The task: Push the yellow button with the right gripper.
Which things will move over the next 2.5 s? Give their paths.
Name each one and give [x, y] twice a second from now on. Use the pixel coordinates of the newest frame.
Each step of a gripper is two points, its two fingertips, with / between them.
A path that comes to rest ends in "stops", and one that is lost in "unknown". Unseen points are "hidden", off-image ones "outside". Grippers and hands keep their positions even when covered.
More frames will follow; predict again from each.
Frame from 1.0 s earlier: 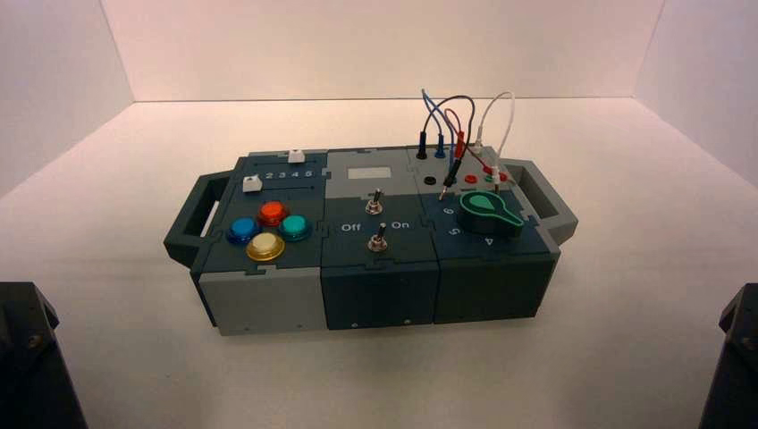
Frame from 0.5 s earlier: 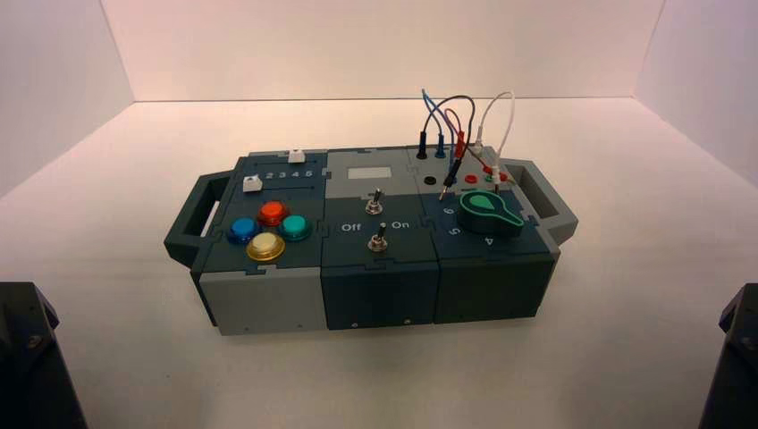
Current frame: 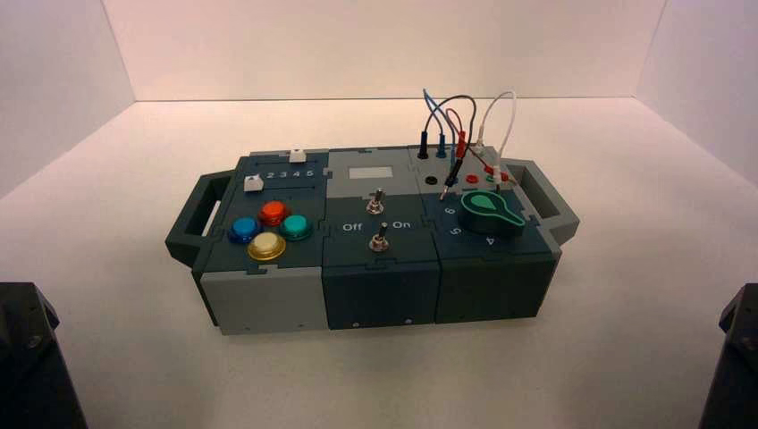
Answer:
robot's left gripper: outside [146, 6]/[146, 6] [167, 60]/[167, 60] [147, 58]/[148, 58] [142, 60]/[142, 60] [143, 68]/[143, 68]
robot's right gripper: outside [481, 2]/[481, 2] [353, 106]/[354, 106] [265, 164]/[266, 164] [256, 219]/[257, 219] [254, 239]/[255, 239]

